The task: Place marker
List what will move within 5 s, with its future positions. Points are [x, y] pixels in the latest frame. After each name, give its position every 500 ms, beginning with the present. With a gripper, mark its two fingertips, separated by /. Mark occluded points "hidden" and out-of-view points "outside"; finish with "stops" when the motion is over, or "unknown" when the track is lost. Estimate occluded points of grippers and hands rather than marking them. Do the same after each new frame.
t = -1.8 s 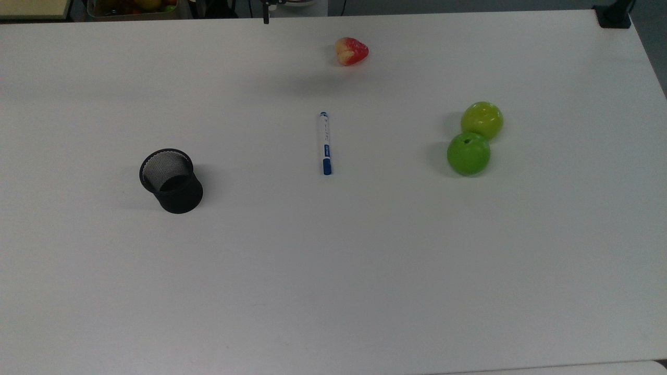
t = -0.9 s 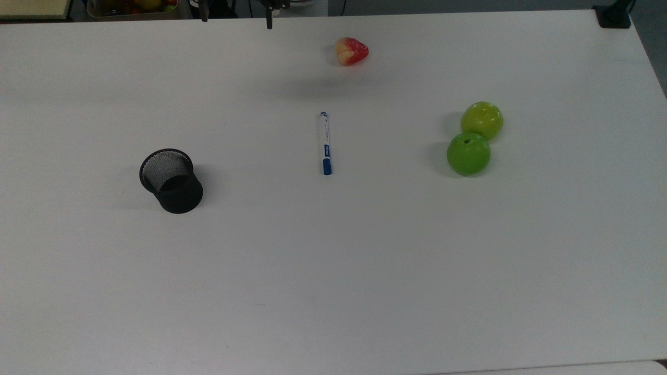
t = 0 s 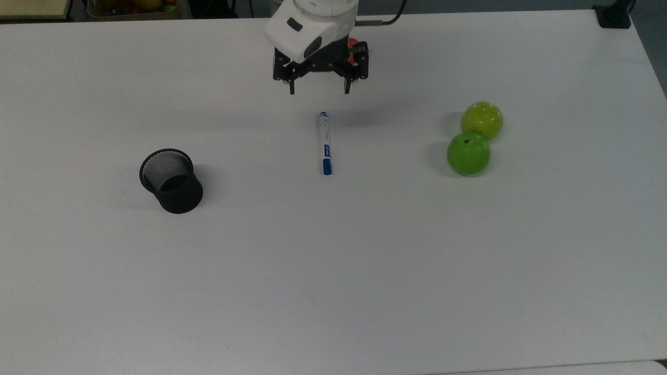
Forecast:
blue and white marker: [325, 144] [325, 144] [325, 144] [325, 144] [323, 143] [320, 143] [318, 135] [313, 103] [290, 79] [228, 70] [172, 88]
gripper: [294, 90]/[344, 90] [307, 128]/[352, 129] [308, 146]/[351, 146] [301, 156]/[342, 157] [313, 160]/[328, 160] [317, 160]/[324, 160] [315, 156]/[323, 156] [307, 119]/[316, 120] [298, 84]/[307, 85] [213, 84]/[222, 85] [160, 95]/[170, 97]

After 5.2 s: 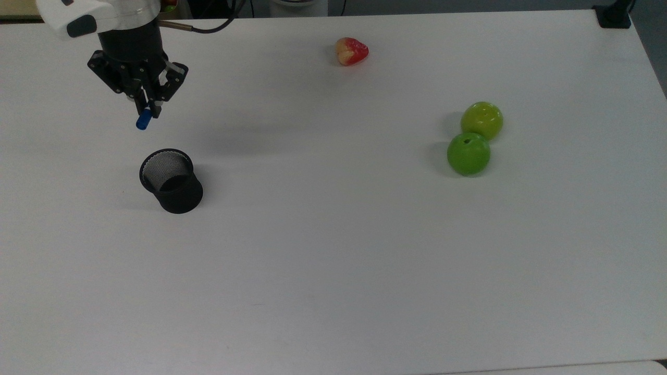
blue and white marker: [156, 103] [138, 136] [136, 159] [147, 180] [163, 185] [171, 184] stops
gripper: [146, 112]/[156, 113] [126, 143]/[136, 145] [122, 168]/[132, 170] [133, 189]/[143, 191] [152, 193]/[162, 195] [158, 194]/[169, 195] [140, 184]/[187, 193] [137, 182]/[188, 192] [141, 183]/[197, 193] [198, 166]/[255, 170] [242, 111]/[299, 113]

